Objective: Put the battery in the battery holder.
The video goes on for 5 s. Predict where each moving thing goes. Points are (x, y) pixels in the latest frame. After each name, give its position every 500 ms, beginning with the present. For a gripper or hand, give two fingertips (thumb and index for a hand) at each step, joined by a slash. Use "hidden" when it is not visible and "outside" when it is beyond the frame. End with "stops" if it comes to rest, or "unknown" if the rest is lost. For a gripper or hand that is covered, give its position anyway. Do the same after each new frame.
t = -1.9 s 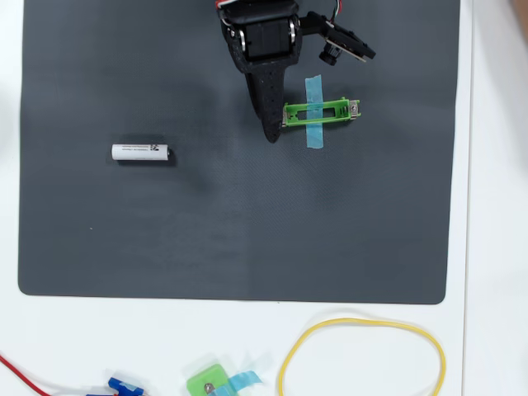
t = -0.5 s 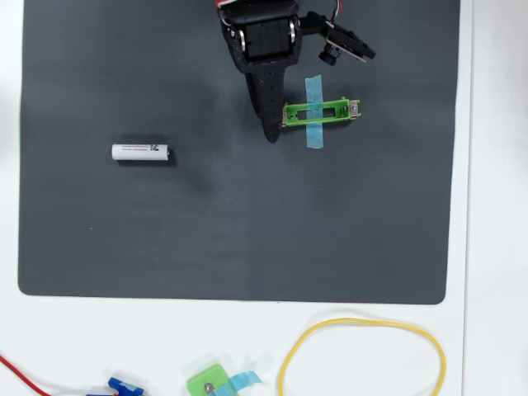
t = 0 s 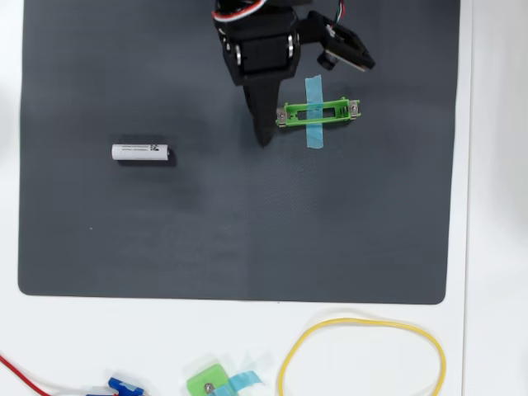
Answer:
gripper: (262, 130)/(260, 107) (228, 117)/(233, 87) (212, 116)/(217, 80) (205, 128)/(210, 88) (189, 133)/(194, 94) (185, 132)/(189, 93) (178, 133)/(182, 94) (178, 130)/(182, 92) (173, 135)/(178, 97) (166, 135)/(172, 97) (169, 129)/(175, 92)

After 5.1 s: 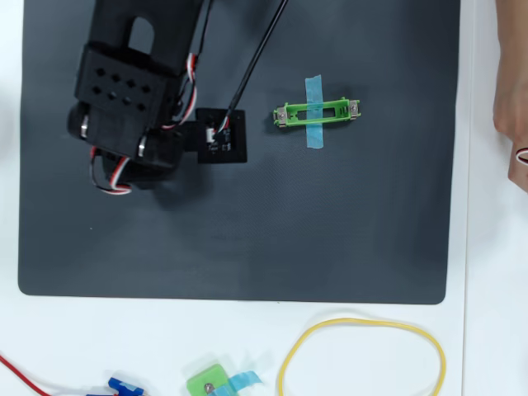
white cylindrical battery: hidden hidden hidden hidden hidden hidden (206, 112) (239, 96) (267, 86) (287, 79) (315, 79)
human hand: outside outside (526, 151)/(522, 177) (526, 149)/(522, 172) (526, 144)/(522, 159) outside outside outside outside outside outside
gripper: (175, 126)/(180, 89) (181, 125)/(185, 89) (175, 124)/(181, 87) (175, 124)/(182, 88) (174, 125)/(175, 118) (171, 120)/(172, 114) (201, 117)/(202, 111) (256, 104)/(257, 98) (283, 100)/(283, 94) (307, 92)/(306, 86) (326, 87)/(325, 81)

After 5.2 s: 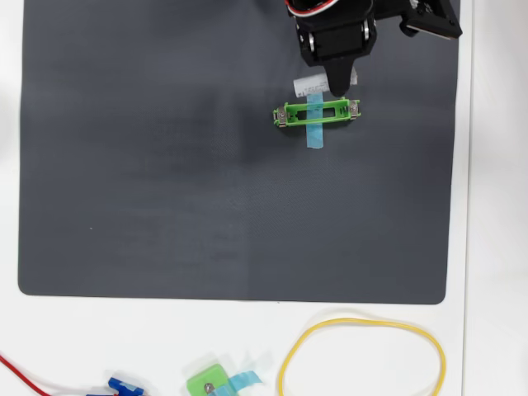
white cylindrical battery: (326, 82) (310, 86) (316, 93) (324, 96) (329, 96) (327, 101) (325, 106) (325, 106) (325, 111) (324, 115) (324, 116)
gripper: (330, 92)/(330, 85) (317, 95)/(318, 89) (326, 99)/(325, 93) (329, 96)/(329, 90) (334, 98)/(333, 92) (330, 105)/(329, 99) (327, 107)/(327, 101) (329, 110)/(328, 104) (326, 113)/(325, 107) stops

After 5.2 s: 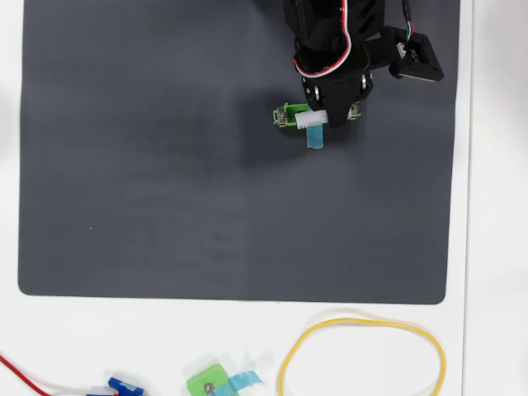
white cylindrical battery: (323, 117) (323, 117) (323, 117) (319, 118) (318, 118) (316, 115) (315, 112) (315, 110) (316, 109) (326, 111) (324, 110)
gripper: (325, 116)/(325, 110) (325, 116)/(324, 110) (325, 116)/(324, 110) (321, 118)/(321, 112) (320, 118)/(320, 112) (321, 119)/(320, 113) (315, 112)/(315, 106) (317, 111)/(317, 105) (320, 110)/(319, 104) (329, 114)/(328, 108) (325, 110)/(324, 105)

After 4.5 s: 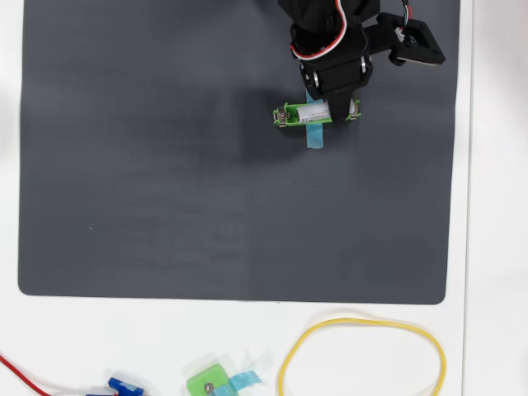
gripper: (329, 114)/(328, 108) (325, 110)/(324, 105) (325, 110)/(324, 104) (325, 110)/(324, 104) (325, 109)/(323, 103) (324, 109)/(322, 99) (343, 126)/(337, 103) (335, 121)/(335, 121) (325, 112)/(325, 112) stops

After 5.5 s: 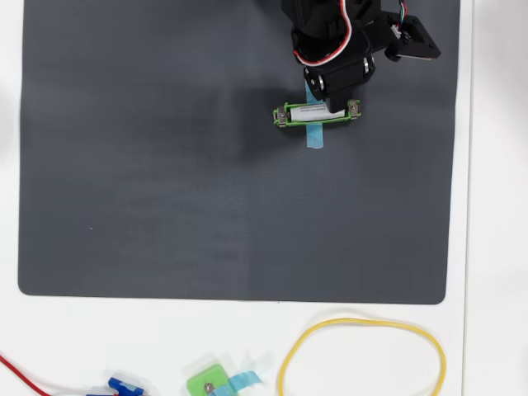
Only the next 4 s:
gripper: (326, 108)/(326, 108) (327, 109)/(327, 109) (322, 102)/(322, 102) (321, 102)/(321, 102) (334, 117)/(334, 117) (334, 127)/(334, 127) (306, 139)/(306, 139) (283, 154)/(283, 154) (280, 141)/(280, 141)

